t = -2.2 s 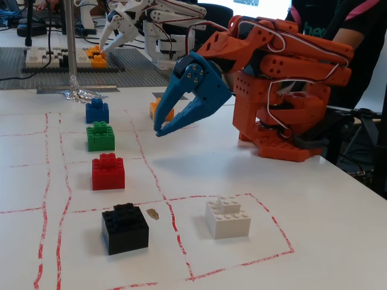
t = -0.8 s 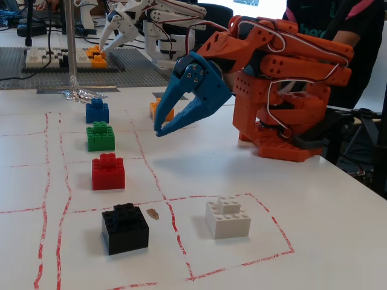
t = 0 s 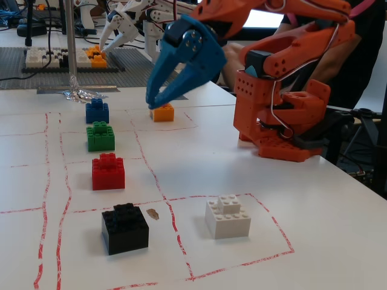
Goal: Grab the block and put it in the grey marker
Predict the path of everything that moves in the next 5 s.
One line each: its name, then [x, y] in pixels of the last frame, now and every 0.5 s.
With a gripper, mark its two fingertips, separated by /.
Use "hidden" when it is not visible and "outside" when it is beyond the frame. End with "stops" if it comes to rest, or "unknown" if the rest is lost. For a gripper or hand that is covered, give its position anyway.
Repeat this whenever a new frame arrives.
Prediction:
black toy block: [125, 229] [125, 229] [125, 229] [125, 229] [125, 229] [123, 231] [121, 233] [119, 232] [120, 221] [129, 143] [147, 47]
gripper: [157, 109]/[157, 109] [184, 131]/[184, 131] [175, 168]/[151, 164] [177, 198]/[125, 198] [169, 211]/[113, 214] [156, 212]/[103, 215] [141, 217]/[91, 220] [148, 224]/[101, 229] [147, 226]/[116, 228] [145, 158]/[109, 148] [169, 67]/[146, 58]

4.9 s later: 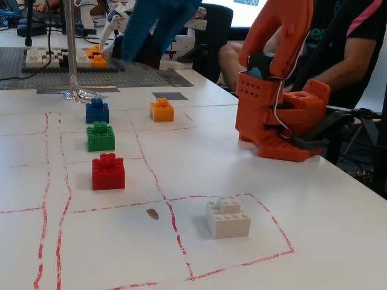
black toy block: [138, 49] [172, 47] [175, 64] [173, 70] [175, 78] [173, 85] [172, 90] stops
gripper: [163, 76]/[137, 66] [188, 65]/[177, 56] [185, 79]/[180, 72] [184, 83]/[179, 76] [185, 95]/[181, 88] [184, 97]/[180, 90] [184, 96]/[178, 85] [187, 77]/[178, 65] [193, 56]/[193, 56] [159, 77]/[159, 77] [145, 98]/[145, 98]

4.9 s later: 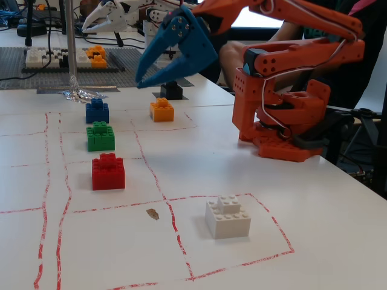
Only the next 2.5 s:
gripper: [142, 89]/[142, 89] [156, 131]/[156, 131] [161, 137]/[161, 137] stops

